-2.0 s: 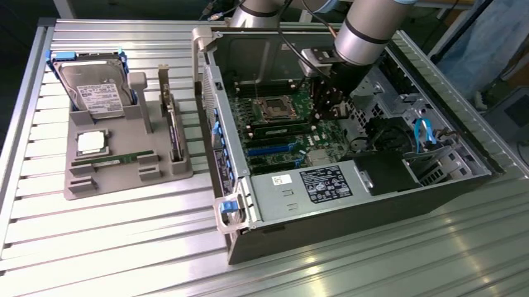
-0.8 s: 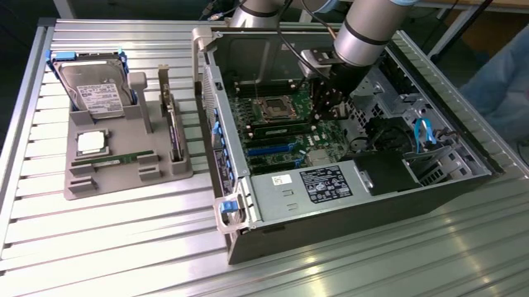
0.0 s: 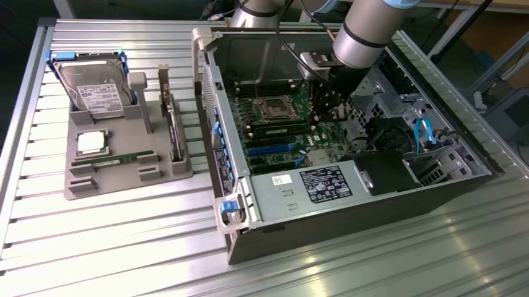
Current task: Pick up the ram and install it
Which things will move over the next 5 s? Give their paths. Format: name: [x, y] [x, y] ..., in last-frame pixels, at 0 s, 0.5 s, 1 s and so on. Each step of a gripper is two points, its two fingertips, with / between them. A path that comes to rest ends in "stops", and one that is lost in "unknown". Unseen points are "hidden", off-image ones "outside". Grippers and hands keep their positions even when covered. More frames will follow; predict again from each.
black robot gripper: [311, 124]/[310, 120] [311, 124]/[310, 120] [310, 124]/[309, 120] [310, 124]/[309, 120] [311, 122]/[311, 119] [313, 121]/[312, 117] [310, 120]/[309, 116] [298, 120]/[298, 117] [287, 121]/[286, 117] [276, 121]/[275, 118] [269, 121]/[268, 118]

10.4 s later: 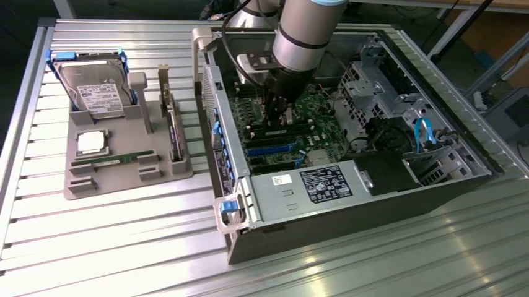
black robot gripper: [267, 128]/[266, 125] [267, 128]/[266, 125] [267, 127]/[267, 123] [268, 124]/[267, 120] [269, 119]/[268, 116] [270, 113]/[269, 110] [272, 108]/[271, 104] [273, 102]/[272, 98] [275, 95]/[274, 92] [279, 92]/[278, 88] [283, 91]/[282, 87]

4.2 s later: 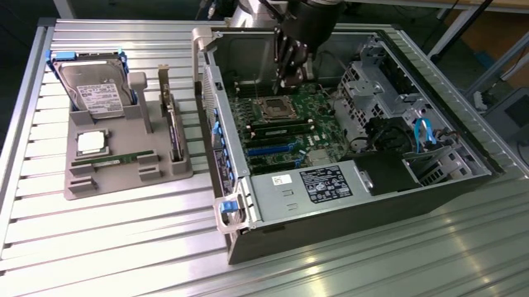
black robot gripper: [276, 92]/[275, 89] [281, 91]/[280, 88] [285, 90]/[284, 87] [290, 90]/[289, 87] [295, 90]/[294, 87] [297, 90]/[296, 87] [299, 90]/[298, 87] stops

